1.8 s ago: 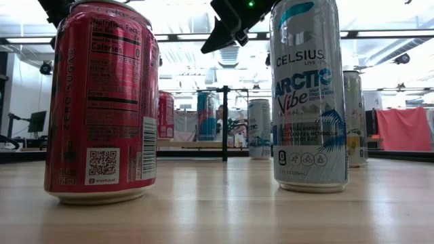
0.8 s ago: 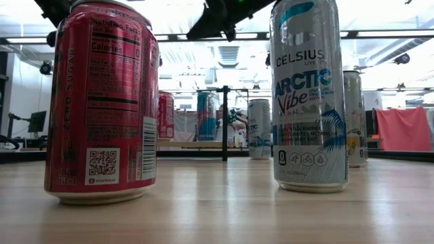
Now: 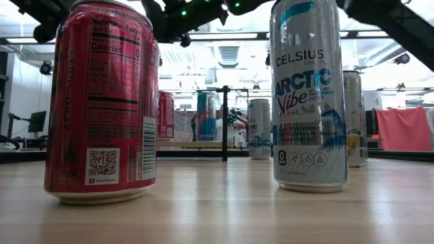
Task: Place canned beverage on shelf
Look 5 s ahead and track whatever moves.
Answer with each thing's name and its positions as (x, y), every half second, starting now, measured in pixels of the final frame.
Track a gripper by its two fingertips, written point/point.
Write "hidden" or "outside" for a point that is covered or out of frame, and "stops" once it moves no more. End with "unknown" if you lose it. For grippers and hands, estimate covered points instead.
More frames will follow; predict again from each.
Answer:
robot's left gripper: (97, 48)/(97, 48) (96, 49)/(96, 49) (106, 66)/(106, 66) (109, 78)/(109, 78) (110, 82)/(110, 82) (108, 81)/(108, 81) (106, 80)/(106, 80) (103, 80)/(103, 80) (102, 77)/(102, 77) (98, 80)/(98, 80) (104, 76)/(104, 76)
robot's right gripper: (141, 40)/(141, 40) (132, 52)/(132, 52) (139, 58)/(139, 58) (153, 49)/(153, 49) (155, 53)/(155, 53) (162, 52)/(162, 52) (174, 53)/(174, 53) (189, 62)/(189, 62) (193, 62)/(193, 62) (191, 54)/(191, 54) (192, 54)/(192, 54)

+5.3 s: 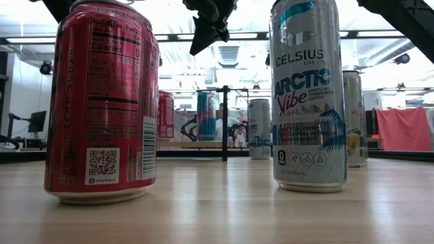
robot's left gripper: (110, 77)/(110, 77) (102, 81)/(102, 81) (98, 80)/(98, 80) (95, 81)/(95, 81) (101, 69)/(101, 69) (99, 74)/(99, 74) (98, 76)/(98, 76) (104, 69)/(104, 69) (97, 82)/(97, 82) (108, 80)/(108, 80) (86, 70)/(86, 70)

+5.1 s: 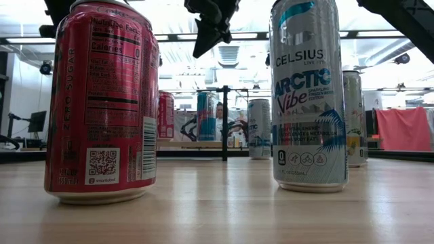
robot's left gripper: (85, 73)/(85, 73) (87, 76)/(87, 76) (88, 75)/(88, 75) (84, 77)/(84, 77) (85, 77)/(85, 77) (97, 70)/(97, 70) (103, 80)/(103, 80) (98, 88)/(98, 88) (99, 92)/(99, 92) (91, 72)/(91, 72) (81, 83)/(81, 83)
robot's right gripper: (195, 57)/(195, 57) (196, 58)/(196, 58) (196, 58)/(196, 58) (195, 58)/(195, 58) (195, 58)/(195, 58) (195, 58)/(195, 58) (196, 67)/(196, 67) stops

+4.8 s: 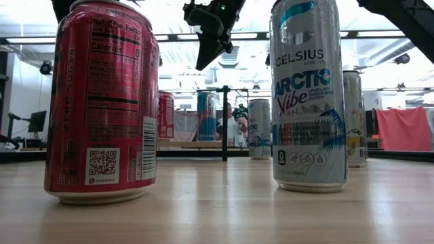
robot's left gripper: (86, 73)/(86, 73) (82, 91)/(82, 91) (85, 97)/(85, 97) (93, 102)/(93, 102) (96, 87)/(96, 87) (115, 32)/(115, 32) (138, 25)/(138, 25) (137, 19)/(137, 19) (150, 17)/(150, 17) (150, 23)/(150, 23) (138, 24)/(138, 24)
robot's right gripper: (199, 69)/(199, 69) (200, 71)/(200, 71) (202, 75)/(202, 75) (202, 76)/(202, 76) (202, 75)/(202, 75) (191, 71)/(191, 71) (170, 59)/(170, 59) (187, 61)/(187, 61) (256, 74)/(256, 74) (262, 39)/(262, 39) (247, 41)/(247, 41)

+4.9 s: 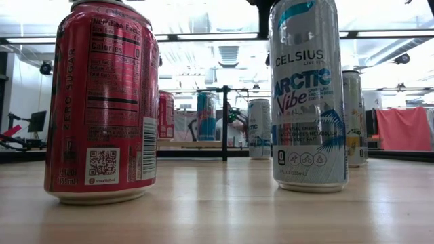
white Celsius Arctic Vibe can: (260, 129) (260, 129) (260, 129) (260, 129) (260, 129) (260, 129) (259, 129) (267, 103) (251, 47) (231, 21) (219, 23)
robot's left gripper: (141, 22)/(141, 22) (124, 13)/(124, 13) (117, 4)/(117, 4) (117, 4)/(117, 4) (117, 4)/(117, 4) (117, 4)/(117, 4) (117, 4)/(117, 4) (132, 12)/(132, 12) (155, 17)/(155, 17) (171, 10)/(171, 10) (198, 17)/(203, 16)
robot's right gripper: (259, 40)/(259, 40) (243, 51)/(243, 51) (251, 60)/(252, 61) (247, 65)/(263, 70) (247, 88)/(266, 91) (249, 104)/(268, 106) (249, 113)/(263, 114) (258, 92)/(268, 90) (245, 17)/(255, 22) outside outside/(233, 9)

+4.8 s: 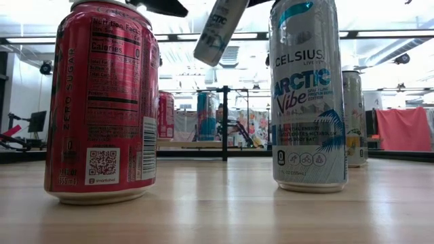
white Celsius Arctic Vibe can: (221, 24) (215, 21) (209, 18) (201, 20) (164, 25) (137, 27) (137, 27) (136, 27) (136, 26) (143, 23) (146, 21)
robot's left gripper: (187, 12)/(189, 11) (198, 27)/(212, 32) (208, 30)/(223, 36) (206, 33)/(217, 38) (159, 46)/(169, 46) (155, 31)/(161, 21) (154, 34)/(162, 28) (145, 32)/(154, 29) (150, 31)/(160, 27) (159, 32)/(169, 29) (157, 34)/(170, 31)
robot's right gripper: outside/(235, 9) outside/(234, 10) outside/(228, 4) outside/(229, 4) outside outside outside/(167, 7) outside/(167, 5) outside/(154, 2) outside/(148, 1) outside/(148, 3)

